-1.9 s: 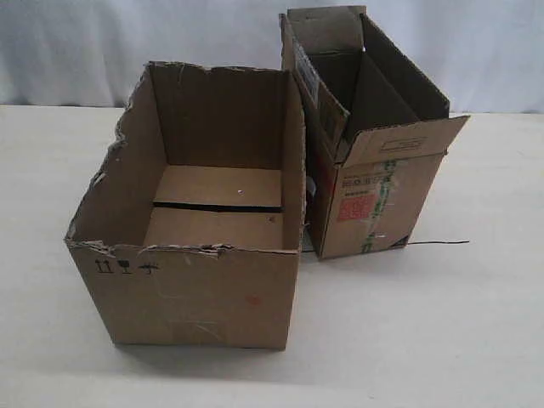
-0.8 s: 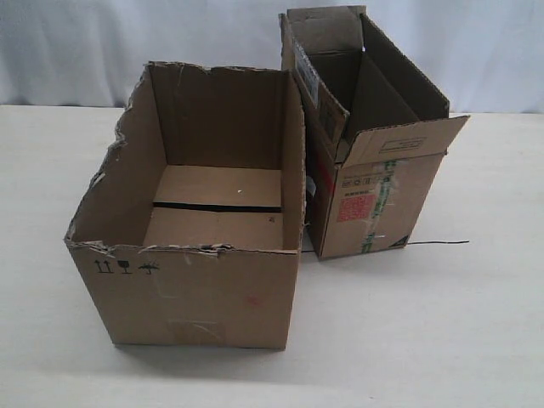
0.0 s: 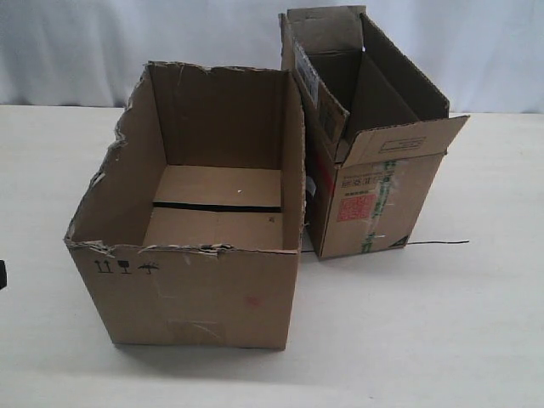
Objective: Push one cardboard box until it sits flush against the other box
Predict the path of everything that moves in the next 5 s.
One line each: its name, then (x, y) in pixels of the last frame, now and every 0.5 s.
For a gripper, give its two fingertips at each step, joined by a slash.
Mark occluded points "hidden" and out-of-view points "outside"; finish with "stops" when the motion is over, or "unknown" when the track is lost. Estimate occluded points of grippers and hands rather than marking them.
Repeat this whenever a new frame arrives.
wide cardboard box with torn edges: (196, 209) (196, 209) (196, 209) (196, 209) (201, 196) (209, 178) (213, 163) (223, 148) (210, 139) stops
robot's left gripper: (19, 256)/(19, 256) (12, 239)/(12, 239) (46, 188)/(46, 188) (151, 294)/(151, 294) (191, 251)/(191, 251) (202, 211)/(202, 211) (207, 196)/(207, 196) (228, 178)/(228, 178) (204, 168)/(204, 168) (202, 167)/(202, 167) (14, 79)/(14, 79)

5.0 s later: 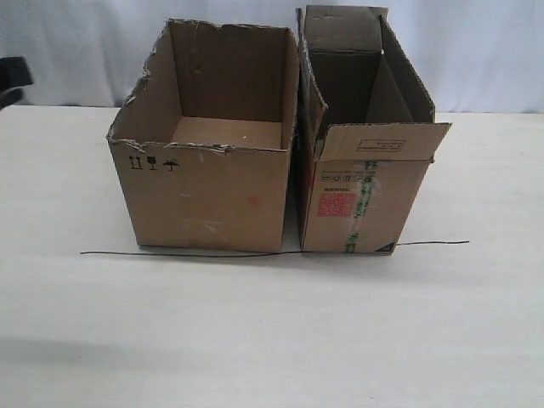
wide cardboard box with torn edges: (210, 139) (210, 139) (210, 139) (210, 139) (215, 139) (225, 139) stops
robot's left gripper: (14, 79)/(14, 79) (50, 119)/(50, 119) (95, 138)/(95, 138) (129, 111)/(129, 111) (153, 114)/(153, 114) (159, 118)/(159, 118) (138, 100)/(138, 100) (36, 56)/(36, 56) outside outside outside

